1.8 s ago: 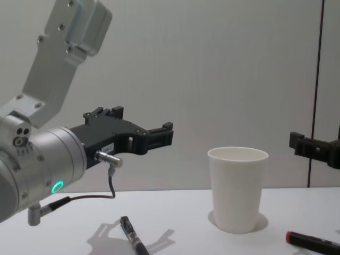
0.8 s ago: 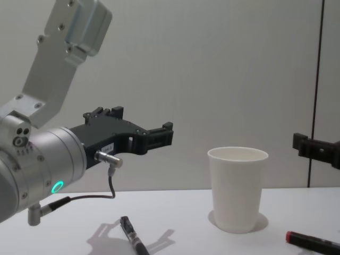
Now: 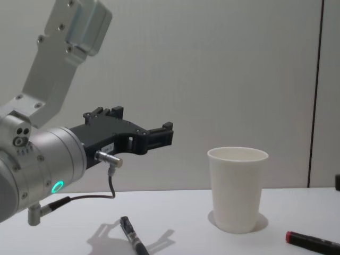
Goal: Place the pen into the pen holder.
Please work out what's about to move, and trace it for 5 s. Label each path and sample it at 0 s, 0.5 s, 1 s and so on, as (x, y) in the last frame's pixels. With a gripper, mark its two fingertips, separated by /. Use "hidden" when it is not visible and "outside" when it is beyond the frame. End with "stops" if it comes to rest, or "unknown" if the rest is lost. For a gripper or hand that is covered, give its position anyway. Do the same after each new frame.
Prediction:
right gripper: (338, 182)/(339, 175) outside (328, 248)/(339, 234) (323, 254)/(339, 240) (319, 254)/(339, 243) (317, 254)/(339, 244) (316, 254)/(339, 244) (317, 254)/(339, 244) (319, 252)/(339, 244) (321, 251)/(339, 243) (322, 249)/(338, 242)

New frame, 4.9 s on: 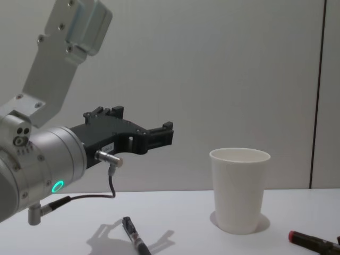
black marker with red ends: (338, 252) (338, 251) (338, 246) (337, 228) (337, 175) (330, 100) (299, 97) (269, 96) (250, 102) (230, 108) (218, 116)
right gripper: (322, 250)/(338, 242) (323, 247)/(337, 240) (321, 237)/(332, 231) (320, 219)/(331, 213) (320, 166)/(332, 161) (318, 90)/(329, 86) (287, 87)/(297, 82) (258, 85)/(267, 79) (237, 88)/(247, 82) (216, 91)/(227, 85) (206, 99)/(217, 94)

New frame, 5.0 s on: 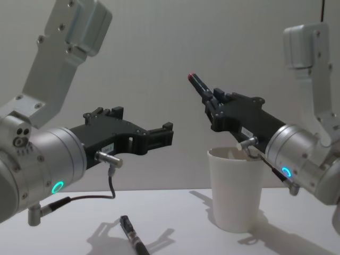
black marker with red ends: (218, 116) (215, 140) (227, 172) stops
left gripper: (120, 112)/(169, 127) (120, 112)/(169, 127) (120, 112)/(169, 127) (120, 112)/(169, 127) (120, 112)/(169, 127) (120, 112)/(169, 127) (120, 112)/(169, 127) (120, 112)/(169, 127) (120, 112)/(169, 127) (114, 116)/(165, 132) (100, 132)/(153, 146)
right gripper: (206, 99)/(217, 94) (201, 104)/(216, 99) (192, 107)/(223, 98) (199, 103)/(238, 94) (225, 96)/(267, 90) (240, 105)/(283, 99) (265, 120)/(310, 114) (286, 134)/(334, 127) (293, 140)/(339, 132) stops

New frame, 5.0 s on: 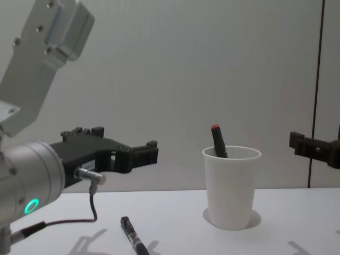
left gripper: (100, 132)/(153, 146) (107, 159)/(161, 172) (114, 187)/(169, 198) (120, 211)/(176, 221) (120, 222)/(176, 231) (120, 230)/(173, 238) (119, 236)/(167, 242) (120, 238)/(165, 243) (123, 238)/(163, 243) (126, 239)/(160, 243) (129, 239)/(157, 242)

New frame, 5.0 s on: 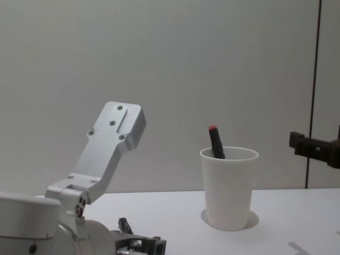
black retractable pen: (138, 250) (138, 250) (137, 248) (139, 245) (135, 226) (127, 192) (120, 142) (132, 97) (161, 74) (196, 75) (224, 92)
left gripper: (129, 239)/(157, 242) (131, 239)/(154, 242) (133, 239)/(150, 241) (136, 238)/(147, 240) (133, 220)/(142, 222) (124, 186)/(135, 188) (115, 136)/(126, 138) (125, 93)/(137, 94) (153, 72)/(166, 74) (187, 74)/(200, 75) (214, 92)/(227, 94)

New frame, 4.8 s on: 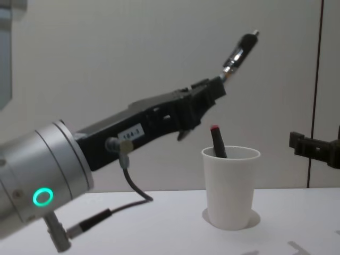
black retractable pen: (218, 86) (232, 103) (239, 116) (240, 122) stops
left gripper: (209, 86)/(222, 87) (223, 102)/(235, 104) (230, 115)/(242, 118) (232, 121)/(244, 124) stops
right gripper: (293, 140)/(339, 132) (293, 140)/(339, 132) (293, 140)/(339, 132) (291, 138)/(339, 131) (291, 130)/(338, 130) (294, 118)/(337, 129) (301, 126)/(337, 147) (299, 105)/(327, 141) (297, 84)/(319, 131) (289, 67)/(308, 120) (272, 52)/(290, 109)

